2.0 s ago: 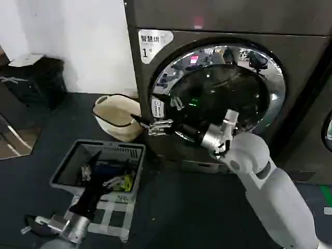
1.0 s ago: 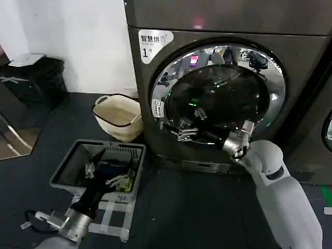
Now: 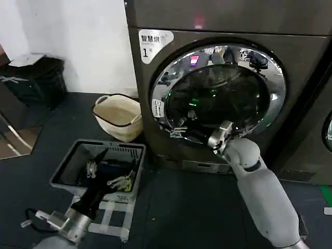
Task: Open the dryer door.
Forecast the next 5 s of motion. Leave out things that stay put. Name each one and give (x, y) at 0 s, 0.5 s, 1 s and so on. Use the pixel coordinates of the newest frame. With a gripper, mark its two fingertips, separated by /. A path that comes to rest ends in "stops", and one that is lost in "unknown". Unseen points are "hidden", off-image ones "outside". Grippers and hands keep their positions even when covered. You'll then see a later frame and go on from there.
round glass dryer door with chrome rim: (218, 94) (218, 94) (218, 94) (218, 94) (218, 94) (218, 94) (218, 94) (217, 96) (217, 98) (218, 102) (218, 105)
left gripper: (108, 148)/(135, 158) (108, 148)/(135, 158) (108, 147)/(135, 158) (108, 146)/(134, 157) (108, 145)/(134, 157) (108, 145)/(134, 158) (108, 145)/(134, 158) (106, 144)/(133, 156) (103, 143)/(130, 154) (99, 143)/(128, 153) (97, 143)/(127, 152)
right gripper: (160, 123)/(177, 106) (154, 122)/(171, 103) (151, 120)/(168, 101) (149, 117)/(164, 99) (147, 116)/(162, 98) (146, 116)/(162, 98) (144, 117)/(161, 99) (143, 123)/(160, 103) (148, 132)/(163, 110) (155, 143)/(167, 117) (158, 153)/(169, 122)

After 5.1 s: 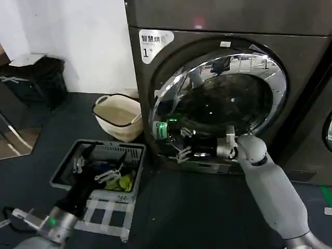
round glass dryer door with chrome rim: (218, 106) (220, 110) (223, 115) (226, 119) (228, 123) (228, 124) (230, 126) (237, 133) (247, 142) (270, 156) (287, 163)
left gripper: (96, 143)/(127, 151) (92, 141)/(121, 148) (87, 135)/(114, 141) (94, 116)/(116, 126) (115, 108)/(136, 121) (147, 110)/(165, 128) (168, 116)/(182, 142) (182, 125)/(198, 149) (198, 136)/(215, 160) (213, 145)/(233, 171) (236, 149)/(254, 179)
right gripper: (159, 156)/(169, 123) (168, 168)/(173, 137) (177, 185)/(179, 154) (186, 194)/(185, 162) (196, 197)/(196, 165) (214, 193)/(214, 163) (253, 177)/(257, 150) (294, 156)/(307, 137) outside outside outside

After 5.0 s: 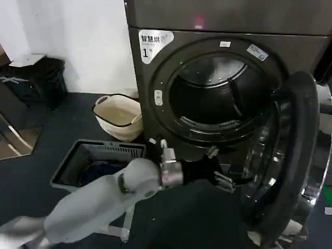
round glass dryer door with chrome rim: (287, 163) (302, 166) (315, 166) (325, 164) (329, 159) (331, 154) stops
left gripper: (236, 149)/(254, 179) (260, 154)/(278, 186) (288, 161)/(308, 197) (314, 167)/(328, 203) (306, 160)/(321, 192) (290, 150)/(307, 177) (283, 144)/(299, 170) (282, 141)/(298, 166) (300, 132)/(315, 164) (317, 123)/(331, 161) (293, 121)/(316, 153)

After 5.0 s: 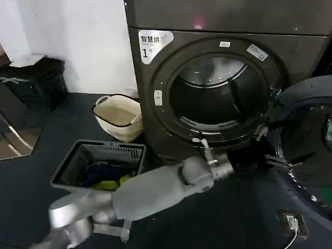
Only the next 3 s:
left gripper: (293, 121)/(316, 153) (241, 127)/(256, 158) (185, 133)/(193, 158) (133, 144)/(139, 165) (106, 152)/(110, 172) (90, 156)/(94, 175) (85, 156)/(89, 175)

